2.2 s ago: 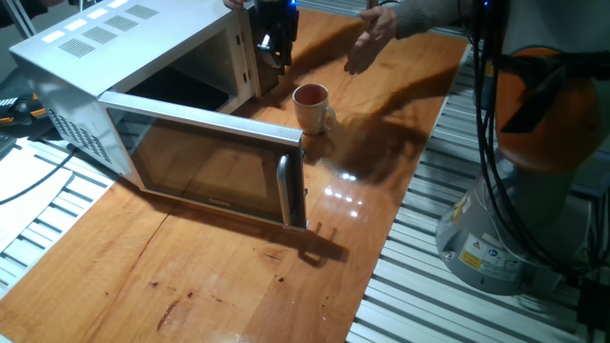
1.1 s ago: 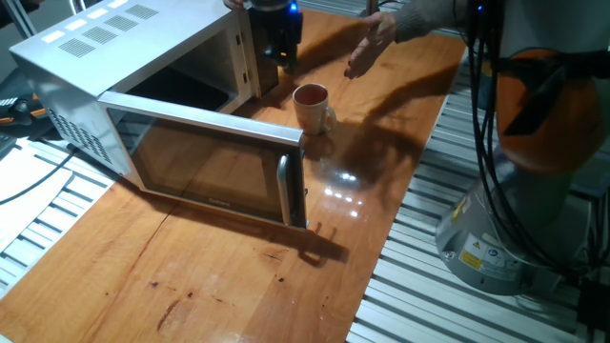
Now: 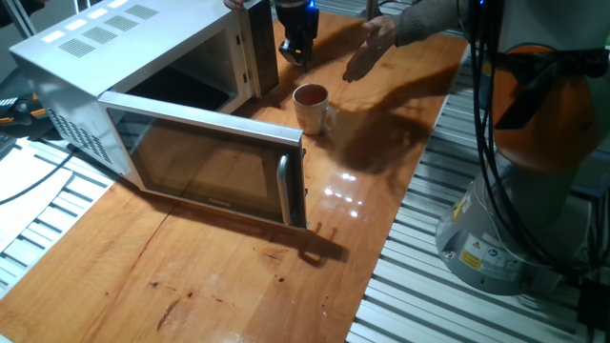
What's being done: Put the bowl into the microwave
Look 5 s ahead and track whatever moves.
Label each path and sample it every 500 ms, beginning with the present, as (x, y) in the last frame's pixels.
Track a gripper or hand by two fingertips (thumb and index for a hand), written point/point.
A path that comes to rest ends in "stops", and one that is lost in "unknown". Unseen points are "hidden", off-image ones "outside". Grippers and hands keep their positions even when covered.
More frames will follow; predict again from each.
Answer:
black robot gripper: (305, 71)/(309, 64) (304, 74)/(308, 67) (303, 77)/(308, 69) (304, 79)/(309, 71) (304, 81)/(310, 73) (306, 84)/(312, 75) (309, 88)/(315, 77) (311, 91)/(317, 80) (312, 91)/(319, 81) stops
hand on the right: (361, 24)/(344, 77) (362, 23)/(342, 76) (363, 20)/(344, 68) (364, 14)/(348, 56) (366, 9)/(352, 43) (359, 11)/(353, 34) (350, 15)/(354, 25) (354, 18)/(356, 30) (351, 24)/(358, 35) (352, 30)/(360, 41) (350, 32)/(360, 42)

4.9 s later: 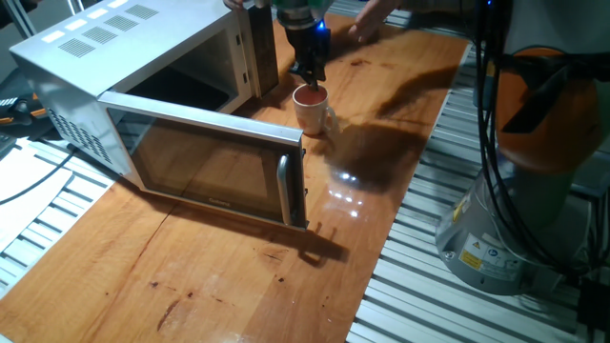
black robot gripper: (315, 91)/(321, 81) (320, 92)/(327, 82) (324, 94)/(330, 84) (325, 96)/(332, 86) (326, 100)/(332, 90) (325, 104)/(333, 93) (324, 106)/(332, 94) (323, 106)/(332, 95) (323, 107)/(332, 96) (322, 111)/(334, 94) (321, 113)/(334, 96)
hand on the right: (350, 31)/(359, 41) (352, 35)/(361, 44) (355, 37)/(364, 45) (357, 40)/(366, 45) (357, 43)/(367, 48) (360, 46)/(367, 52) (361, 47)/(368, 53) (363, 48)/(369, 53) (364, 50)/(370, 54) stops

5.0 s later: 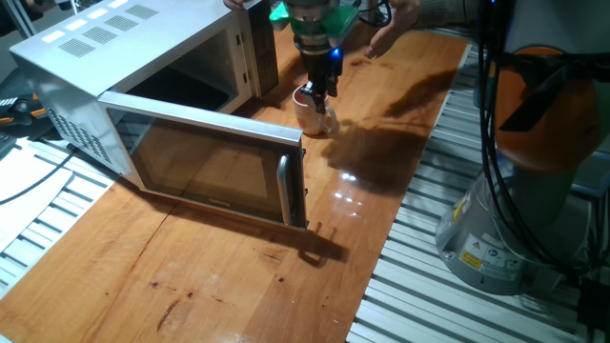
black robot gripper: (321, 113)/(334, 96) (320, 115)/(334, 98) (319, 117)/(334, 98) (316, 118)/(337, 92) (315, 119)/(337, 91) (315, 120)/(337, 92) (315, 122)/(336, 94) stops
hand on the right: (365, 53)/(371, 58) (368, 55)/(373, 59) (368, 55)/(372, 60) (374, 50)/(371, 62) (375, 50)/(372, 64) (376, 51)/(373, 65) (377, 51)/(373, 65) (377, 51)/(373, 65) (377, 50)/(374, 65) (381, 47)/(374, 66) (387, 42)/(375, 67)

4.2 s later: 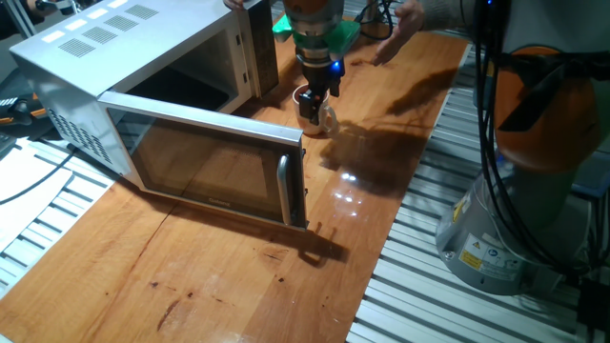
black robot gripper: (315, 125)/(335, 97) (315, 126)/(335, 98) (315, 127)/(335, 99) (315, 128)/(335, 100) (315, 129)/(335, 102) (315, 130)/(335, 103) (315, 131)/(333, 108) (315, 132)/(332, 111) (316, 133)/(331, 112) (318, 131)/(329, 115) (321, 127)/(326, 120)
hand on the right: (377, 50)/(374, 65) (384, 45)/(374, 66) (390, 40)/(375, 68) (394, 43)/(381, 69) (397, 68)/(394, 83) stops

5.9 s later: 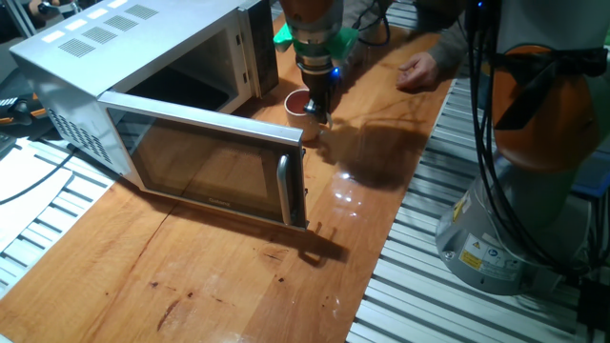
white mug with red interior: (304, 115) (302, 114) (301, 112) (301, 111) (302, 109) (304, 106) (296, 102) (282, 98) (268, 94) (259, 94) (256, 93)
black robot gripper: (322, 124)/(326, 118) (321, 122)/(325, 116) (320, 121)/(324, 115) (320, 120)/(324, 114) (321, 118)/(325, 112) (323, 116)/(327, 111) (315, 113)/(319, 108) (302, 109)/(305, 104) (288, 106)/(292, 100) (280, 106)/(283, 100) (277, 105)/(281, 99)
hand on the left: outside (353, 79)/(346, 86) (379, 64)/(372, 70) (394, 46)/(387, 50) (394, 34)/(387, 38) (396, 32)/(388, 37) (396, 31)/(389, 37) stops
hand on the right: (398, 68)/(396, 87) (398, 65)/(397, 86) (404, 40)/(405, 59) (413, 10)/(417, 21) outside outside outside outside outside outside outside

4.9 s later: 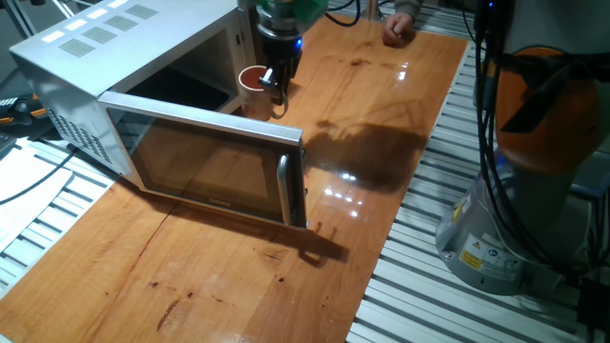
white mug with red interior: (256, 93) (256, 92) (256, 92) (256, 91) (252, 89) (246, 88) (239, 86) stops
black robot gripper: (277, 105)/(281, 99) (276, 105)/(280, 99) (276, 105)/(280, 99) (276, 105)/(279, 99) (270, 102)/(275, 97) (264, 99)/(269, 93) (257, 98)/(262, 92) stops

